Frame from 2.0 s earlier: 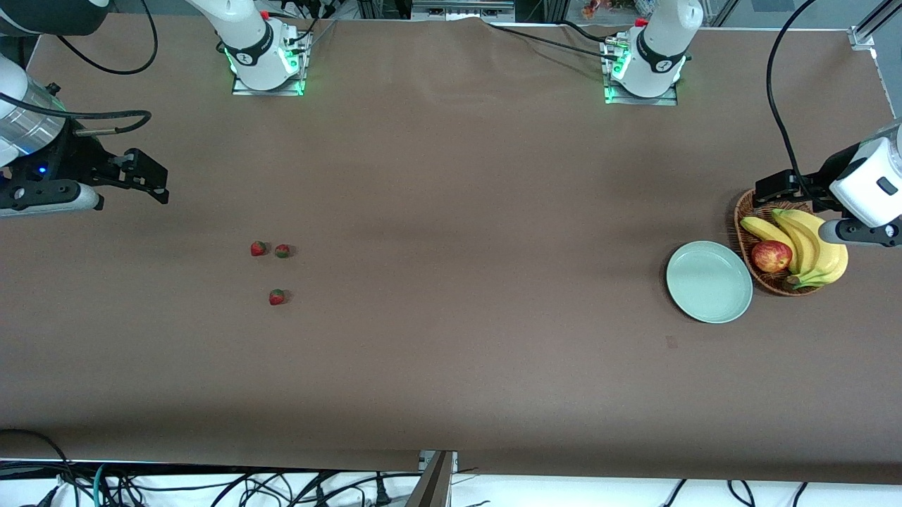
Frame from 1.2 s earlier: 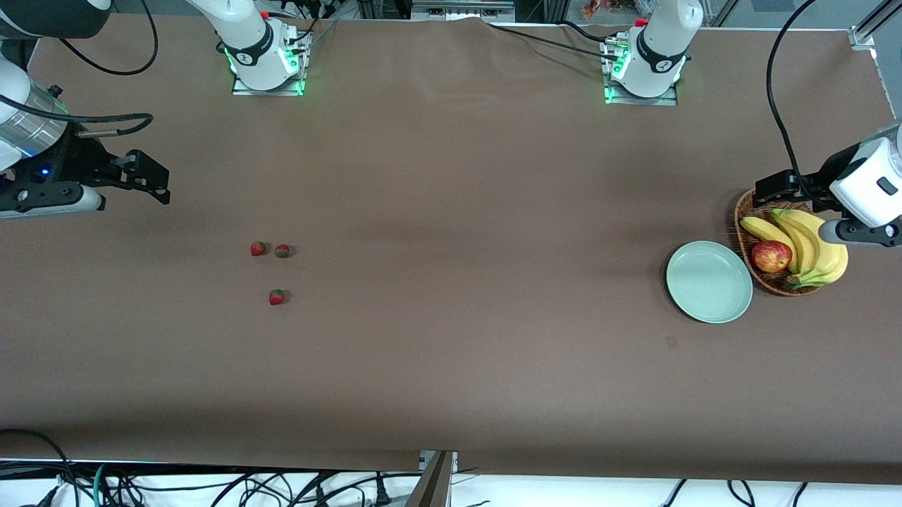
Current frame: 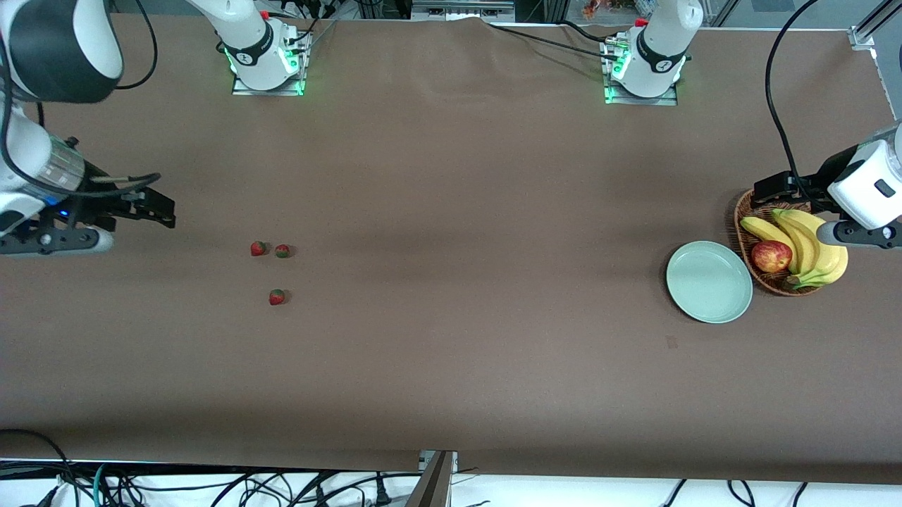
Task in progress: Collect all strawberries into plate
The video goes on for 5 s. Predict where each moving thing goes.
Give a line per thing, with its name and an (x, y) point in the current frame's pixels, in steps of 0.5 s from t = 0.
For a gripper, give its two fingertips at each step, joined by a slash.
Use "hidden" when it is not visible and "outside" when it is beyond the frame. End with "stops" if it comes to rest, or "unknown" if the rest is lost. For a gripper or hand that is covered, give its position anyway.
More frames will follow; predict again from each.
red strawberry: (259, 248) (259, 248) (259, 248) hidden hidden hidden (259, 248) (259, 248) (270, 242) (334, 227) (413, 218)
robot's right gripper: (116, 227)/(171, 224) (202, 260)/(246, 253) (218, 261)/(258, 253) (234, 262)/(271, 253) (240, 258)/(270, 250) (236, 257)/(265, 250) (244, 253)/(265, 247) (247, 252)/(260, 249) (255, 245)/(270, 242) (325, 225)/(341, 223) (422, 221)/(438, 220)

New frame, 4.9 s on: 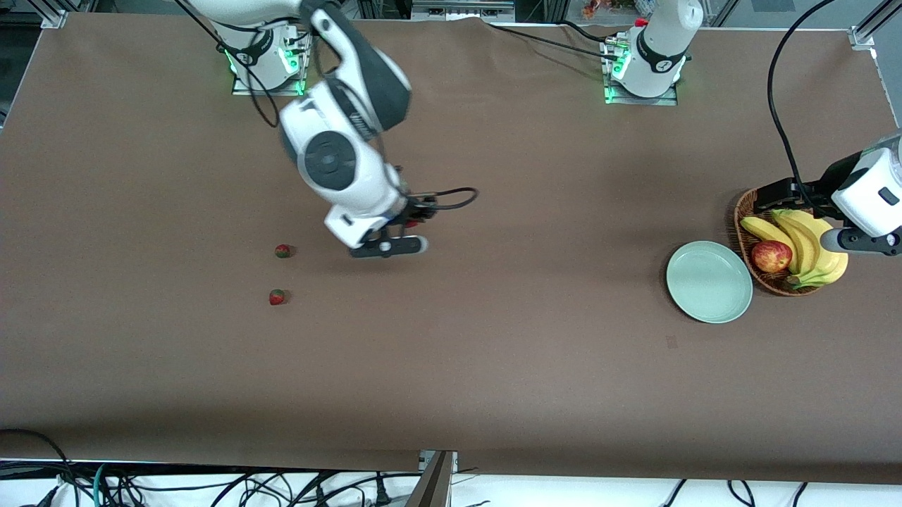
red strawberry: (413, 218) hidden (543, 227) (554, 225) (560, 224) (560, 224) (560, 224) hidden hidden hidden (602, 238)
robot's left gripper: (756, 208)/(811, 212) (757, 208)/(811, 212) (755, 209)/(810, 213) (722, 231)/(770, 234) (633, 268)/(673, 273) (583, 270)/(622, 272) (548, 253)/(583, 253) (544, 224)/(579, 223) (544, 219)/(567, 218) (551, 220)/(562, 219) (602, 241)/(614, 243)
robot's right gripper: (405, 221)/(421, 220) (498, 215)/(512, 215) (534, 221)/(549, 223) (530, 224)/(551, 227) (469, 223)/(497, 225) (373, 238)/(403, 235) (289, 251)/(321, 245) (266, 243)/(295, 239) (266, 245)/(291, 242) (272, 248)/(292, 245) (277, 252)/(289, 250)

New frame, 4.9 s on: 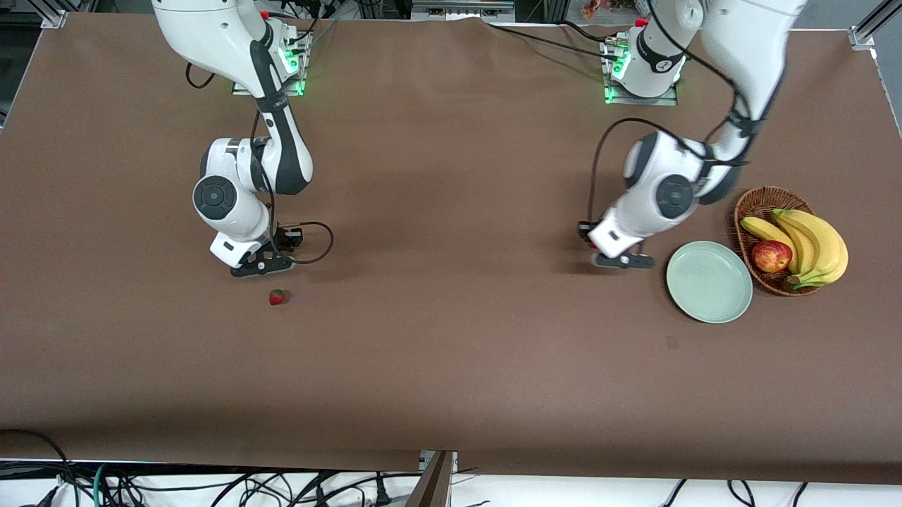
red strawberry: (588, 235) (690, 257) (708, 263) (711, 265) stops
red strawberry: (283, 251) (299, 248) hidden hidden hidden (536, 246) (534, 246) (533, 246) hidden hidden hidden
robot's left gripper: (587, 238)/(600, 239) (685, 252)/(698, 255) (704, 260)/(717, 263) (708, 264)/(734, 271) (660, 267)/(697, 277) (633, 262)/(669, 270) (603, 257)/(639, 265) (547, 251)/(583, 258) (525, 250)/(561, 255) (520, 249)/(554, 251) (528, 250)/(542, 250)
robot's right gripper: (277, 251)/(289, 250) (293, 246)/(306, 244) (359, 228)/(373, 228) (483, 225)/(495, 226) (538, 236)/(549, 239) (538, 235)/(558, 240) (485, 233)/(513, 240) (350, 252)/(386, 251) (279, 284)/(312, 276) (260, 290)/(288, 281) (256, 297)/(283, 289)

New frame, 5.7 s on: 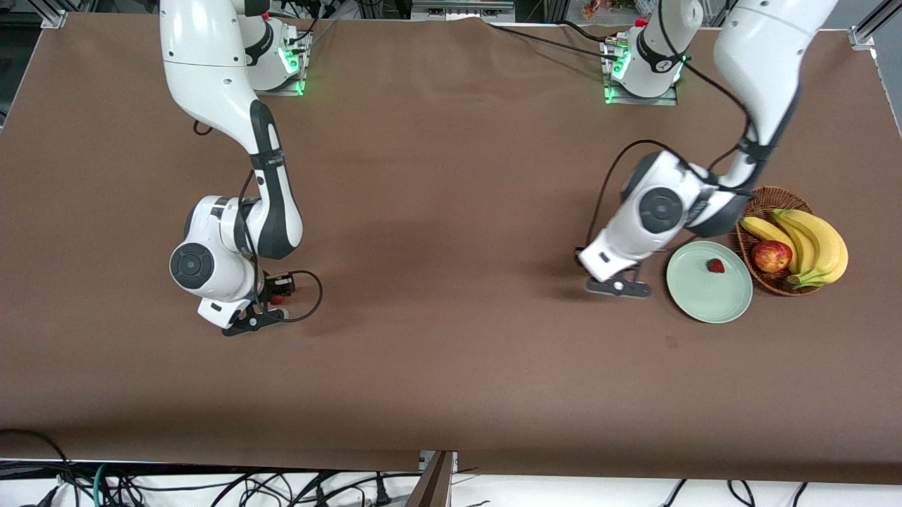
red strawberry: (278, 297) (283, 297) (347, 282) (449, 265) (507, 272) (530, 288) (540, 297) (540, 298) hidden hidden hidden
robot's left gripper: (587, 268)/(600, 269) (672, 277)/(685, 281) (694, 274)/(706, 278) (693, 275)/(719, 284) (667, 277)/(700, 289) (621, 272)/(656, 285) (581, 277)/(617, 290) (539, 285)/(575, 295) (526, 287)/(561, 299) (530, 291)/(557, 301) (538, 297)/(549, 301)
robot's right gripper: (267, 298)/(286, 293) (273, 299)/(286, 295) (339, 282)/(352, 281) (448, 263)/(460, 265) (506, 264)/(517, 270) (502, 266)/(521, 276) (469, 269)/(492, 281) (407, 279)/(437, 285) (325, 284)/(366, 289) (236, 240)/(284, 237) (170, 193)/(222, 189)

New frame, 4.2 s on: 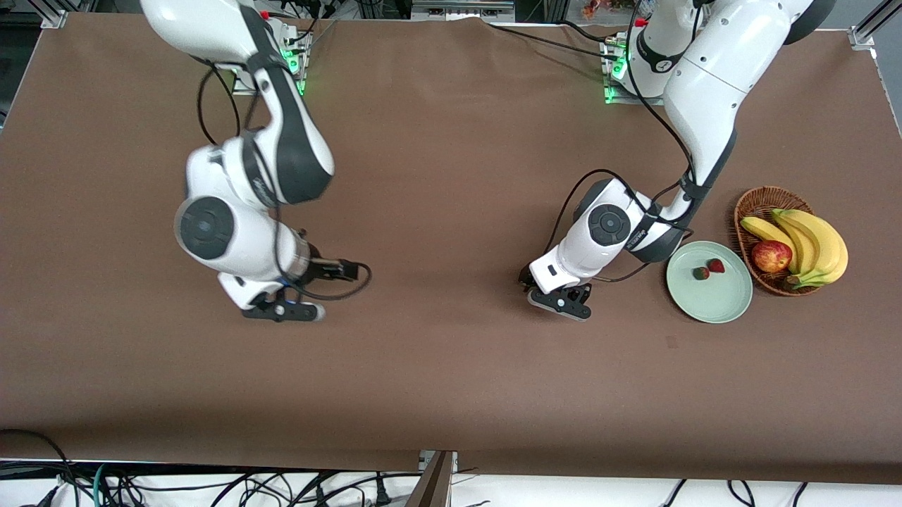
robot's left gripper: (527, 288)/(561, 300) (531, 292)/(555, 302) (542, 303)/(554, 307) (609, 305)/(621, 309) (694, 280)/(706, 286) (685, 261)/(696, 266) (692, 268)/(720, 280) (730, 257)/(776, 271) (766, 206)/(821, 222) (763, 172)/(819, 175) (762, 180)/(817, 180)
robot's right gripper: (306, 275)/(350, 278) (212, 221)/(261, 218) (159, 180)/(213, 176) (123, 177)/(177, 172) (120, 176)/(175, 172) (119, 175)/(174, 170) (118, 171)/(174, 166) (108, 179)/(165, 174) (96, 193)/(156, 189) stops

